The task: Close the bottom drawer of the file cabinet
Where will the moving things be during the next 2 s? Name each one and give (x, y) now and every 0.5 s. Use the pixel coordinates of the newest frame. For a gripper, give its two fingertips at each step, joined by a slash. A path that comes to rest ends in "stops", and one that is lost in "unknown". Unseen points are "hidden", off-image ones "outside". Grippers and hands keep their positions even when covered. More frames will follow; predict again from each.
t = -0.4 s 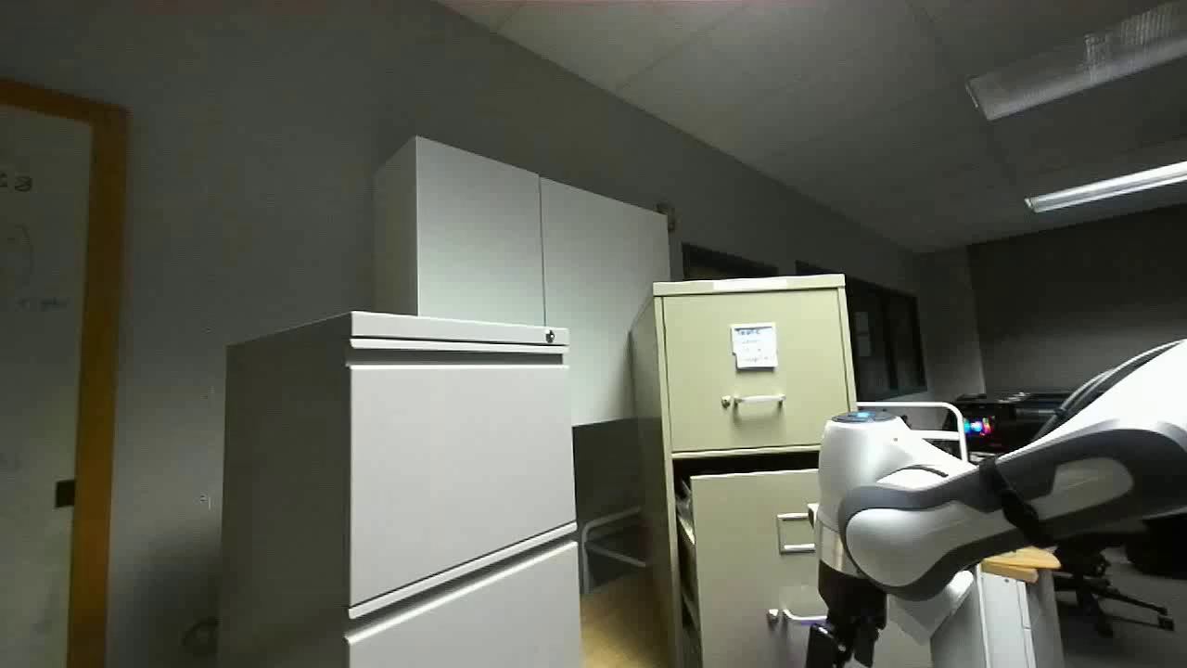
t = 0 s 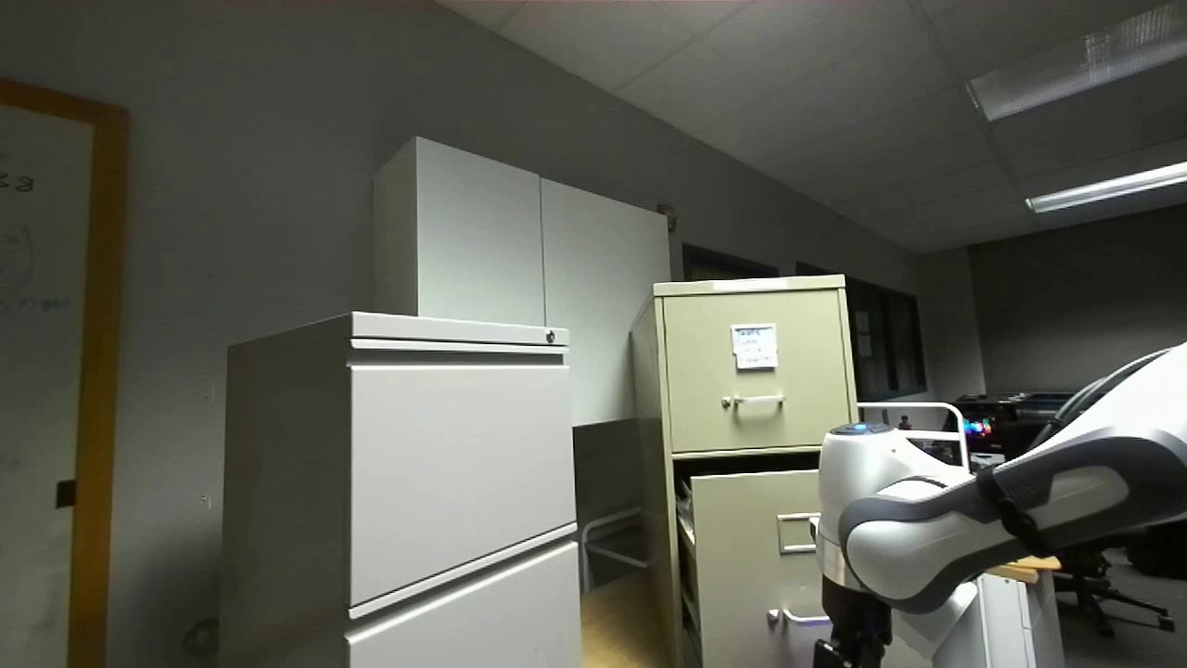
gripper: outside outside (835, 621)/(826, 622) (860, 581)/(859, 581) (862, 573)/(862, 572)

